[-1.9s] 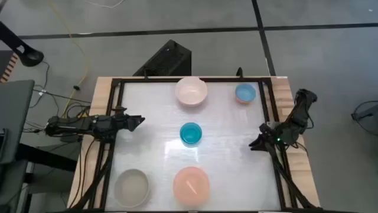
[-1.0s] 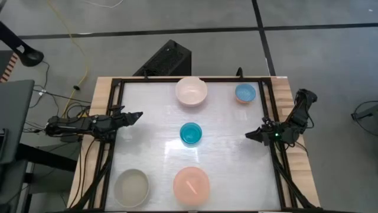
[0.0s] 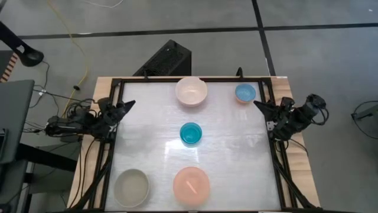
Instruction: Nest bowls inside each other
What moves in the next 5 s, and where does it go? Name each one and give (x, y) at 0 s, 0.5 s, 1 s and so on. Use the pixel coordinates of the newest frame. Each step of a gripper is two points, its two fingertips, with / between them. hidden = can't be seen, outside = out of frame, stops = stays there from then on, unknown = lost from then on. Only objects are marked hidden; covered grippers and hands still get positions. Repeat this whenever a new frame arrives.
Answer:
peach bowl: (191, 186) (191, 186) (191, 186) (191, 186) (191, 186) (192, 187) (196, 189) (181, 153) (181, 111) (187, 90) (190, 88)
robot's left gripper: (134, 101)/(130, 106) (142, 99)/(141, 107) (149, 106)/(149, 114) (150, 106)/(149, 115) (150, 106)/(149, 114) (150, 106)/(149, 114) (150, 106)/(149, 114) (149, 105)/(150, 114) (146, 99)/(146, 108) (148, 105)/(149, 114) (139, 125)/(142, 134)
robot's right gripper: (256, 107)/(254, 104) (239, 114)/(238, 109) (212, 156)/(211, 152) (210, 179)/(211, 175) (206, 176)/(207, 172) (204, 176)/(206, 172) (200, 176)/(200, 176) (181, 151)/(181, 151) (189, 92)/(189, 92) (195, 78)/(195, 78) (199, 75)/(199, 75)

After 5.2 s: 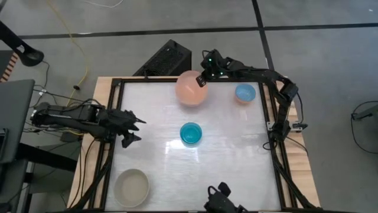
grey bowl: (132, 188) (132, 188) (132, 188) (132, 188) (140, 183) (176, 150) (182, 106) (189, 95) stops
robot's left gripper: (139, 131)/(141, 139) (137, 138)/(138, 147) (137, 153)/(136, 161) (138, 164)/(137, 173) (146, 176)/(146, 176) (175, 136)/(175, 136) (172, 95)/(172, 95) (183, 91)/(183, 91) (179, 84)/(179, 84) (177, 87)/(177, 87) (178, 83)/(181, 85)
robot's right gripper: (199, 78)/(199, 78) (195, 86)/(197, 85) (196, 73)/(200, 69) (207, 70)/(210, 64) (215, 81)/(218, 75) (216, 97)/(219, 89) (218, 111)/(222, 104) (229, 108)/(235, 103) (237, 100)/(243, 95) (238, 96)/(244, 91) (236, 97)/(241, 93)

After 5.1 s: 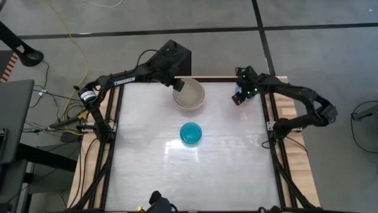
small blue and orange bowl: (245, 93) (245, 93) (241, 93) (225, 91) (213, 91) (205, 92) (197, 93) (194, 93) stops
robot's left gripper: (178, 83)/(182, 85) (180, 85)/(185, 88) (181, 80)/(186, 83) (181, 79)/(185, 81) (174, 79)/(178, 81) (170, 99)/(174, 104) (157, 101)/(161, 106) (164, 117)/(168, 119) (173, 124)/(177, 125) (182, 129)/(186, 130) (190, 133)/(190, 133)
robot's right gripper: (235, 98)/(240, 94) (235, 104)/(238, 101) (230, 100)/(230, 100) (218, 94)/(218, 94) (202, 95)/(202, 95) (191, 101)/(191, 101) (190, 102)/(190, 102) (188, 103)/(189, 100) (190, 92)/(192, 87) (214, 77)/(216, 71) (231, 82)/(234, 75)

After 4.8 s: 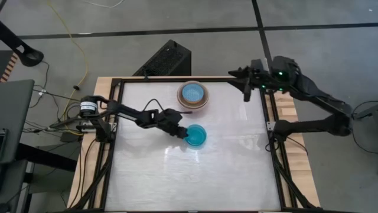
teal bowl: (195, 135) (198, 126) (193, 95) (192, 94) (191, 94) (191, 94) (192, 95) stops
robot's left gripper: (186, 134)/(188, 135) (192, 123)/(192, 123) (187, 92)/(187, 92) (186, 85)/(186, 85) (184, 88)/(184, 88) (183, 88)/(187, 90) (187, 88)/(193, 91) (171, 78)/(177, 82) (161, 95)/(165, 100) (149, 97)/(153, 104) (147, 108)/(151, 113)
robot's right gripper: (226, 80)/(228, 74) (232, 86)/(234, 80) (230, 91)/(232, 85) (230, 91)/(232, 85) (230, 91)/(232, 85) (230, 92)/(232, 85) (230, 94)/(232, 88) (235, 96)/(236, 89) (228, 110)/(229, 104) (224, 115)/(225, 110) (225, 119)/(226, 115)

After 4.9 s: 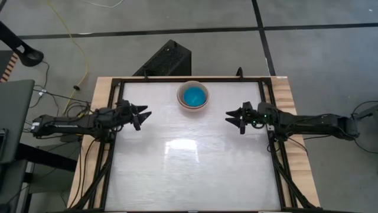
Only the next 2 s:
robot's left gripper: (148, 107)/(151, 112) (147, 112)/(151, 117) (149, 116)/(152, 122) (150, 124)/(153, 131) (152, 116)/(155, 123)
robot's right gripper: (225, 119)/(226, 114) (227, 122)/(228, 118) (230, 127)/(232, 122) (229, 127)/(231, 123) (225, 119)/(225, 114)

